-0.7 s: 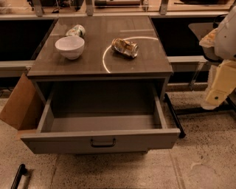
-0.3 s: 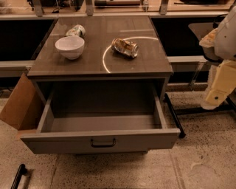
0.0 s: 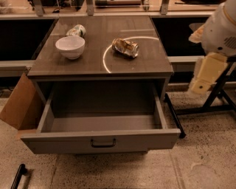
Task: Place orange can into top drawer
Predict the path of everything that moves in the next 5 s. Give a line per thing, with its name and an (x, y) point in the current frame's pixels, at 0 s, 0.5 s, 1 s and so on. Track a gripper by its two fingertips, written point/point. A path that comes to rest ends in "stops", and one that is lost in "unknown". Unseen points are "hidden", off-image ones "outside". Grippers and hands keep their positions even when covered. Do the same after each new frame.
crushed orange can: (125, 48) (125, 48) (125, 48) (125, 48) (125, 48) (125, 48) (125, 48) (125, 48) (125, 48) (122, 49) (117, 50)
robot gripper with yellow fingers: (193, 96)/(190, 90) (169, 79)/(166, 73) (159, 72)/(157, 66) (154, 68)/(152, 62) (144, 61)/(143, 54) (137, 57)/(136, 50) (130, 56)/(131, 48) (123, 57)/(125, 47) (118, 59)/(121, 47) (116, 60)/(119, 49) (116, 59)/(119, 51)

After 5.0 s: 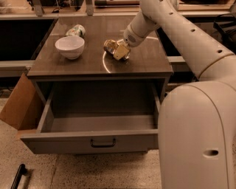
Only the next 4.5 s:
crushed orange can: (117, 50) (117, 48) (116, 50) (115, 58) (113, 74) (112, 87) (110, 99) (109, 110) (110, 115) (110, 118)
robot gripper with yellow fingers: (116, 59)/(119, 51) (118, 57)/(121, 48) (119, 60)/(121, 51) (118, 68)/(120, 60) (116, 85)/(118, 76) (114, 97)/(116, 88) (111, 109)/(114, 101) (110, 118)/(113, 111) (110, 123)/(113, 115) (110, 126)/(113, 119)

